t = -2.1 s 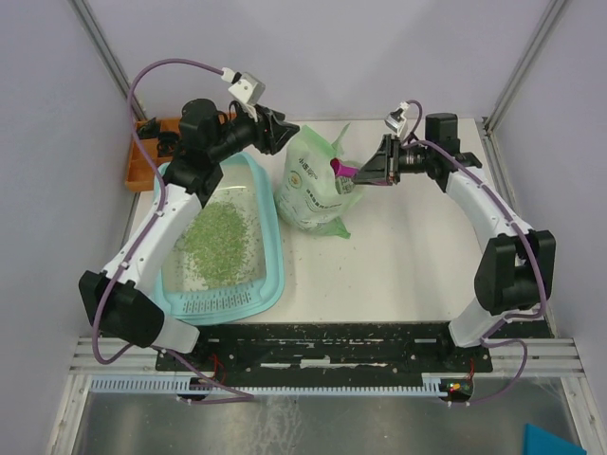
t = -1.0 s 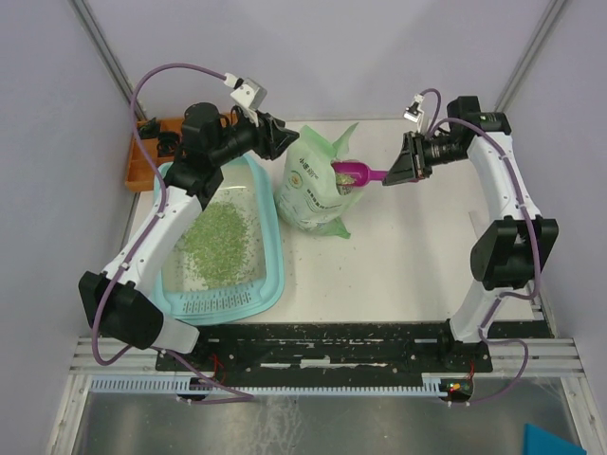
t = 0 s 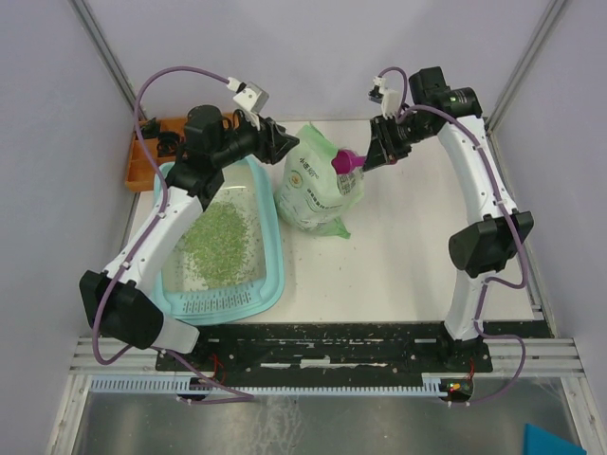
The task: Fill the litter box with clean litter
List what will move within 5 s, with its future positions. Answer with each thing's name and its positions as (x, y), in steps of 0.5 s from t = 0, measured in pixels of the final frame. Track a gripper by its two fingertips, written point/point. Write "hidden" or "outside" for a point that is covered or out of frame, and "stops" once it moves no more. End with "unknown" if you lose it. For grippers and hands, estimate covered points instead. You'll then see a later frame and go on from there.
magenta scoop: (361, 160) (360, 167) (361, 173) (359, 172) (355, 169) (354, 165) (353, 161) (352, 158) (353, 155) (354, 157) (351, 171)
robot's left gripper: (287, 130)/(299, 140) (290, 138)/(303, 150) (301, 131)/(306, 141) (306, 148)/(306, 149) (302, 152)/(302, 152) (304, 153)/(304, 153) (303, 153)/(303, 153) (303, 153)/(303, 153) (303, 153)/(303, 153) (302, 151)/(302, 151) (294, 136)/(294, 136)
robot's right gripper: (364, 168)/(368, 166) (361, 172)/(365, 170) (364, 181)/(368, 179) (363, 181)/(367, 179) (357, 175)/(362, 174) (354, 167)/(358, 167) (354, 165)/(359, 164) (354, 163)/(359, 162) (355, 153)/(360, 152) (356, 154)/(361, 152) (348, 174)/(353, 172)

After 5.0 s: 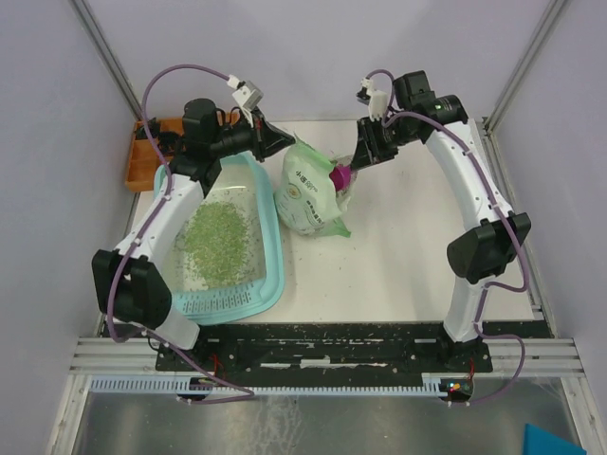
magenta scoop: (352, 170) (343, 185) (343, 185) (342, 185) (342, 185) (342, 185) hidden hidden hidden hidden hidden
robot's left gripper: (295, 140)/(295, 140) (293, 139)/(298, 145) (299, 156)/(302, 163) (301, 161)/(305, 168) (283, 134)/(293, 145) (293, 139)/(300, 151) (300, 161)/(301, 162) (297, 158)/(297, 158) stops
robot's right gripper: (350, 169)/(355, 167) (340, 191)/(345, 189) (343, 188)/(348, 186) (341, 188)/(346, 186) (342, 187)/(347, 185) (341, 188)/(345, 185) (339, 186)/(344, 184) (337, 187)/(342, 185) (339, 199)/(344, 197) (337, 196)/(342, 194) (328, 197)/(333, 195)

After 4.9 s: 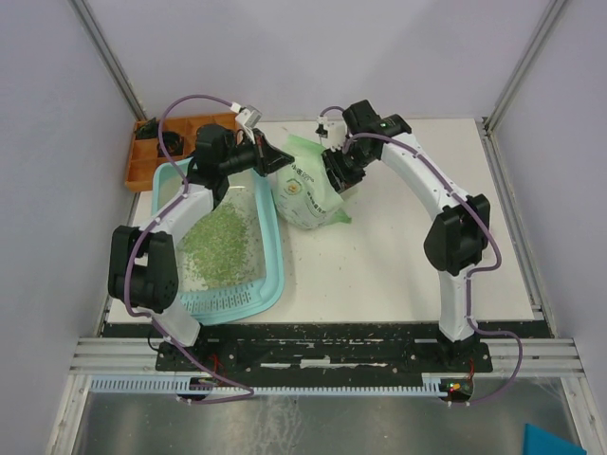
magenta scoop: hidden hidden hidden hidden hidden (351, 173) (365, 176) (377, 180) (387, 184) (392, 180) (397, 174)
robot's left gripper: (294, 157)/(294, 157) (301, 158)/(301, 158) (306, 158)/(306, 158) (306, 158)/(306, 158) (306, 157)/(306, 157) (306, 157)/(306, 157) (298, 125)/(305, 132) (294, 123)/(303, 131) (285, 118)/(295, 127) (274, 120)/(285, 129) (264, 129)/(275, 138)
robot's right gripper: (329, 196)/(334, 194) (326, 199)/(331, 198) (326, 197)/(329, 198) (326, 183)/(328, 185) (334, 176)/(336, 179) (351, 173)/(353, 174) (363, 178)/(365, 179) (380, 182)/(381, 184) (402, 185)/(403, 187) (409, 191)/(410, 193) (415, 177)/(416, 179)

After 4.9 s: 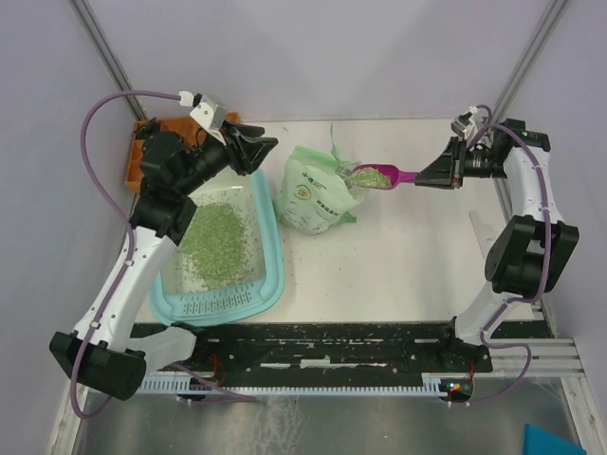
magenta scoop: (396, 176) (398, 167) (399, 160) (396, 156) (362, 149) (306, 156) (266, 181) (255, 184) (255, 166) (254, 157) (251, 158)
robot's left gripper: (265, 129)/(276, 138) (255, 130)/(268, 139) (253, 129)/(266, 138) (252, 129)/(265, 137) (250, 129)/(263, 137) (224, 125)/(240, 131) (189, 127)/(210, 128) (169, 135)/(191, 134) (163, 151)/(185, 149) (165, 155)/(187, 153) (161, 163)/(183, 160)
robot's right gripper: (415, 178)/(415, 181) (417, 170)/(418, 173) (420, 162)/(420, 165) (422, 156)/(421, 160) (387, 155)/(388, 158) (322, 152)/(322, 155) (280, 182)/(282, 184) (273, 180)/(276, 179) (267, 165)/(270, 162) (256, 168)/(260, 163) (254, 177)/(256, 171)

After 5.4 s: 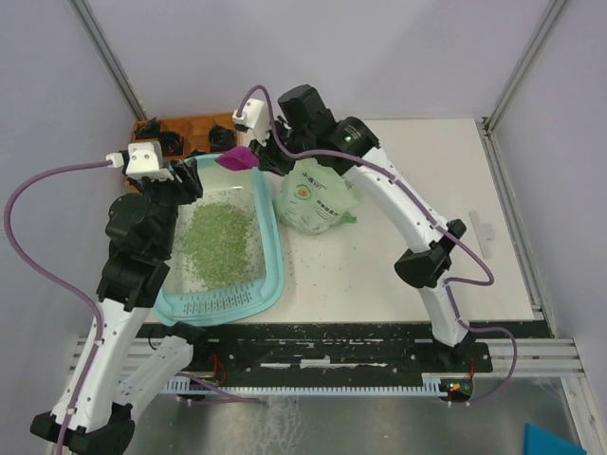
magenta scoop: (249, 158) (400, 66) (466, 123) (463, 168) (450, 185) (437, 202) (433, 207) stops
robot's left gripper: (169, 160)/(194, 158) (201, 147)/(233, 149) (254, 143)/(279, 150) (261, 143)/(285, 151) (264, 149)/(288, 157) (263, 149)/(287, 157) (262, 148)/(288, 157) (267, 153)/(293, 168) (273, 153)/(297, 169) (279, 149)/(302, 165) (297, 154)/(303, 159)
robot's right gripper: (261, 164)/(264, 157) (416, 72)/(424, 67) (482, 164)/(489, 163) (464, 167)/(470, 169) (448, 179)/(453, 181) (442, 195)/(451, 198) (445, 185)/(454, 186) (391, 176)/(401, 174) (373, 183)/(383, 181) (355, 187)/(364, 183) (364, 202)/(364, 202)

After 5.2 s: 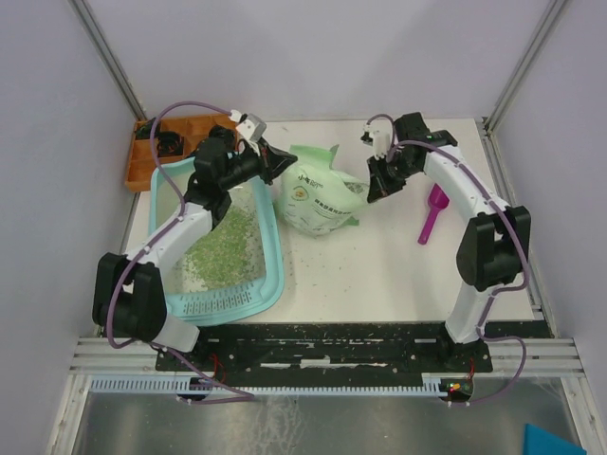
robot's left gripper: (295, 156)/(295, 156) (298, 149)/(298, 149) (291, 155)/(291, 155) (278, 160)/(278, 160) (276, 163)/(276, 163) (274, 162)/(274, 162) (272, 168)/(272, 168) (263, 177)/(267, 177) (273, 154)/(282, 160) (301, 193)/(308, 207) (302, 189)/(308, 210)
robot's right gripper: (371, 200)/(371, 200) (399, 214)/(399, 214) (397, 220)/(404, 208) (380, 208)/(381, 196) (368, 210)/(368, 197) (363, 193)/(363, 193) (370, 206)/(370, 206) (370, 216)/(370, 216) (368, 221)/(368, 221) stops

